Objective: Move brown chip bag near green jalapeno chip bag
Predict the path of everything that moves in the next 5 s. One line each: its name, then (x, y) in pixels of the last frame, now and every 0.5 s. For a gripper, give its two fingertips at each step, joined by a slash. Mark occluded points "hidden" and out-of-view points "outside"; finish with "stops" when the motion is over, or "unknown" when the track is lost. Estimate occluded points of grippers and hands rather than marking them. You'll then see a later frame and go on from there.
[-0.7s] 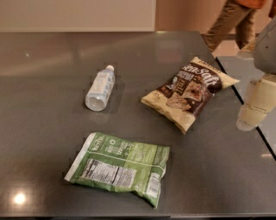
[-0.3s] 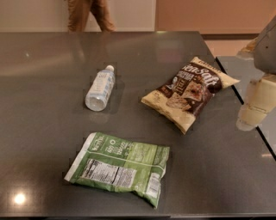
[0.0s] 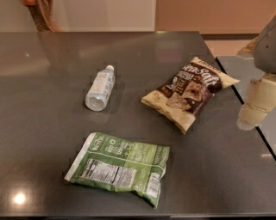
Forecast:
robot gripper: (245, 127)/(240, 55) (235, 120)/(226, 55) (227, 114)/(217, 55) (220, 109)/(212, 55) (216, 102)/(209, 52) (213, 98)/(207, 51) (211, 98)/(205, 54) (208, 97)/(203, 60) (205, 90)/(201, 69) (202, 81)/(201, 75) (201, 78)/(199, 73)

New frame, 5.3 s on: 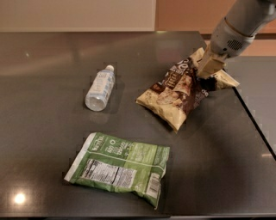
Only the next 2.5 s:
brown chip bag: (186, 87) (185, 89) (180, 91) (178, 95) (183, 102) (185, 117)
robot gripper: (200, 76)/(198, 72) (198, 75)/(196, 70) (195, 76)/(193, 71) (194, 79)/(192, 74) (197, 86)/(194, 80) (196, 91)/(196, 70)

